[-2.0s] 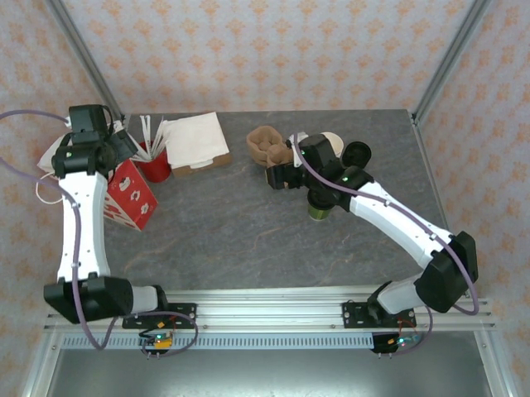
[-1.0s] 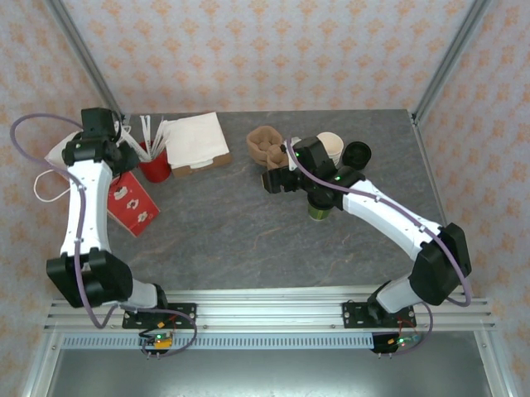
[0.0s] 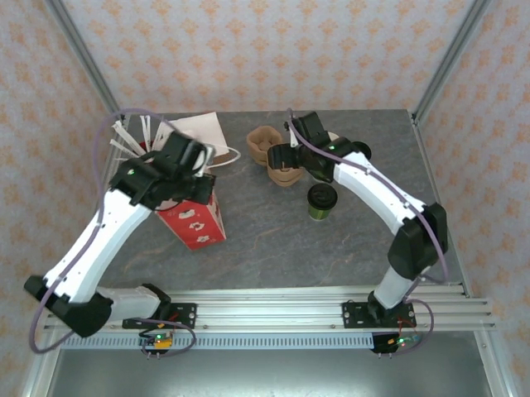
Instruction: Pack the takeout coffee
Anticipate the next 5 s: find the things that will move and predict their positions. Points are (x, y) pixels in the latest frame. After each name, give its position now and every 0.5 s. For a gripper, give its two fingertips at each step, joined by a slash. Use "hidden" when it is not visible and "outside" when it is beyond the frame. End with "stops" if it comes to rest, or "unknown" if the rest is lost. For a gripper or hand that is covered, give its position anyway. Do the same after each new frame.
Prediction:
red and white paper bag: (190, 187) (203, 188) stops
brown pulp cup carrier: (275, 153) (275, 153) (275, 153) (275, 153) (275, 153) (275, 153) (275, 153) (275, 152) (275, 149) (276, 141) (281, 146)
robot's left gripper: (205, 186)/(206, 187) (216, 188)/(220, 190) (212, 180)/(232, 187) (206, 163)/(230, 170) (205, 162)/(229, 169) (205, 163)/(229, 169) (205, 163)/(229, 169) (205, 163)/(229, 169) (206, 163)/(229, 169) (204, 155)/(228, 159) (224, 141)/(245, 136)
robot's right gripper: (274, 157)/(298, 154) (270, 149)/(289, 145) (268, 151)/(282, 145) (269, 151)/(281, 146) (270, 152)/(281, 147) (270, 151)/(281, 146) (270, 152)/(279, 147) (271, 151)/(279, 147) (271, 147)/(279, 143) (272, 139)/(281, 136) (282, 142)/(291, 139)

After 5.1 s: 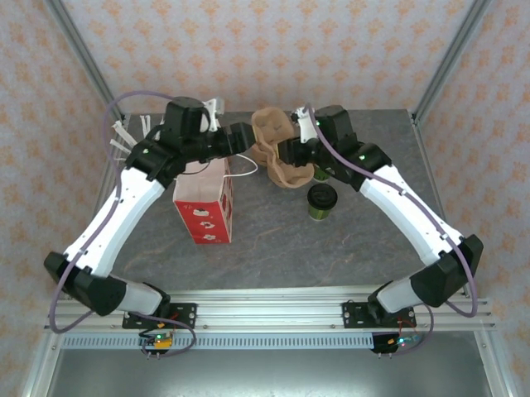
brown pulp cup carrier: (282, 147) (281, 151) (285, 209) (287, 229) (287, 240) (287, 242) (287, 242) (287, 242) (287, 242) (287, 238) (292, 218)
robot's left gripper: (233, 141)/(254, 135) (248, 142)/(267, 133) (207, 122)/(230, 113) (200, 124)/(224, 117) (200, 124)/(224, 117) (200, 123)/(224, 118) (198, 127)/(223, 121) (198, 129)/(222, 123) (197, 130)/(222, 124) (194, 131)/(218, 125) (143, 148)/(168, 137)
robot's right gripper: (280, 147)/(289, 144) (278, 150)/(287, 148) (282, 207)/(291, 204) (281, 233)/(291, 230) (283, 237)/(296, 233) (277, 240)/(293, 234) (278, 241)/(293, 235) (279, 241)/(293, 236) (280, 241)/(293, 236) (282, 240)/(292, 236) (283, 216)/(294, 213)

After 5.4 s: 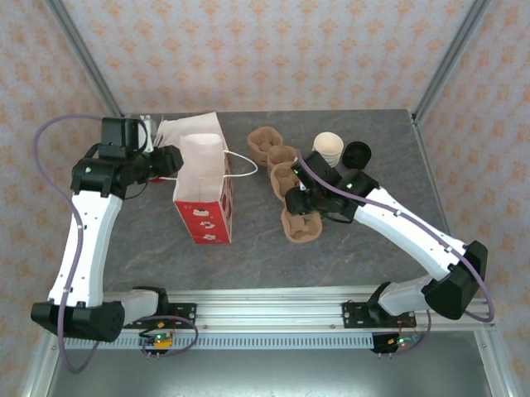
red and white paper bag: (204, 189) (212, 187) (223, 184) (234, 182) (251, 191) (257, 196) (262, 203) (264, 208) (266, 213) (270, 216) (274, 219)
brown pulp cup carrier: (296, 202) (287, 190) (274, 173) (261, 156) (256, 159) (263, 174) (269, 187) (269, 192) (270, 196) (273, 199) (275, 203)
robot's left gripper: (161, 163)/(178, 158) (172, 164)/(182, 163) (186, 163)/(187, 163) (210, 161)/(211, 160) (226, 170)/(227, 170) (229, 173)/(230, 173) (233, 181)/(234, 181) (236, 184)/(237, 184) (233, 187)/(238, 185) stops
robot's right gripper: (292, 202)/(303, 200) (299, 198)/(311, 196) (296, 181)/(309, 179) (257, 157)/(268, 157) (250, 160)/(262, 160) (257, 174)/(269, 174) (263, 187)/(275, 185) (264, 193)/(276, 192) (264, 196)/(276, 194) (268, 198)/(280, 196) (266, 203)/(278, 201)

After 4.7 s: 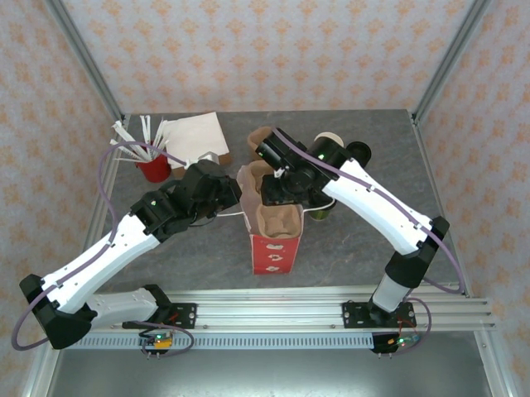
red and white paper bag: (272, 218) (275, 220) (278, 221) (282, 222) (285, 223) (288, 225) (289, 223) (287, 219) (290, 218) stops
brown pulp cup carrier: (274, 200) (275, 206) (277, 208) (280, 210) (283, 213) (286, 217) (287, 218) (287, 219) (289, 221) stops
robot's left gripper: (234, 188)/(237, 187) (234, 188)/(237, 187) (234, 188)/(237, 187) (234, 188)/(237, 186) (235, 188)/(239, 186) (232, 186)/(239, 184) (223, 181)/(231, 179) stops
robot's right gripper: (269, 199)/(281, 198) (268, 205)/(280, 203) (275, 205)/(287, 203) (277, 209)/(289, 208) (280, 211)/(292, 209) (282, 219)/(293, 217) (284, 224)/(295, 222) (284, 227)/(295, 225) (285, 226)/(297, 223) stops

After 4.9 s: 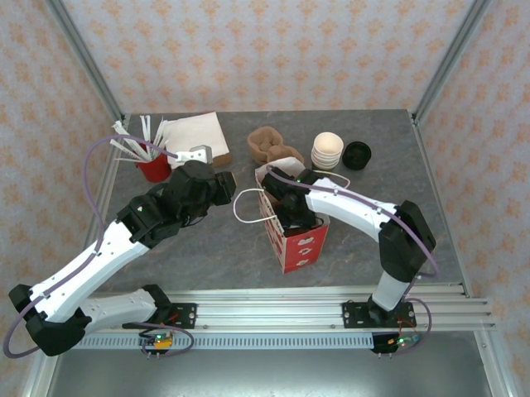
red and white paper bag: (292, 215) (292, 215) (293, 214) (294, 213) (296, 212) (299, 211) (295, 210) (282, 205) (270, 200) (266, 198) (266, 198)
brown pulp cup carrier: (291, 222) (291, 225) (291, 227) (292, 226) (293, 225) (294, 224) (292, 222) (280, 217) (269, 212) stops
robot's left gripper: (221, 179)/(230, 177) (222, 179)/(231, 177) (222, 179)/(231, 177) (221, 180)/(231, 178) (221, 180)/(231, 178) (227, 184)/(239, 182) (248, 197)/(258, 196) (241, 190)/(242, 190) (225, 185)/(225, 185) stops
robot's right gripper: (287, 227)/(299, 226) (289, 232)/(301, 231) (288, 234)/(301, 233) (284, 230)/(303, 227) (283, 221)/(305, 217) (285, 208)/(309, 204) (283, 189)/(309, 185) (287, 156)/(316, 153) (336, 152)/(365, 155) (322, 187)/(351, 189) (312, 191)/(340, 192)

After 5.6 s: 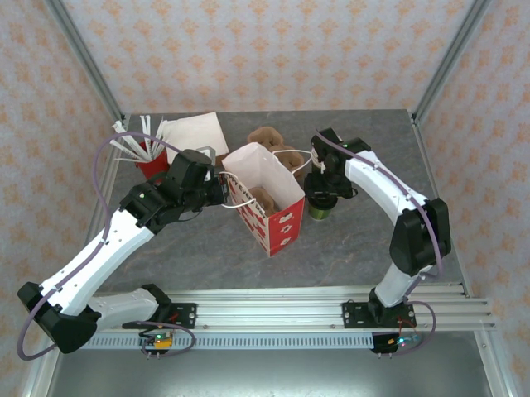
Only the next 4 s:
green coffee cup with black lid: (321, 201) (321, 201) (323, 202) (343, 173) (339, 143) (311, 147) (283, 160) (279, 178) (281, 191)
robot's left gripper: (225, 185)/(226, 185) (225, 185)/(226, 185) (225, 185)/(226, 185) (228, 187)/(229, 187) (235, 187)/(236, 187) (237, 188)/(238, 188) stops
robot's right gripper: (312, 195)/(337, 195) (312, 197)/(335, 197) (313, 197)/(335, 196) (334, 178)/(359, 178) (339, 141)/(366, 141) (306, 144)/(332, 140) (278, 164)/(302, 157) (273, 180)/(295, 172) (274, 190)/(295, 183)

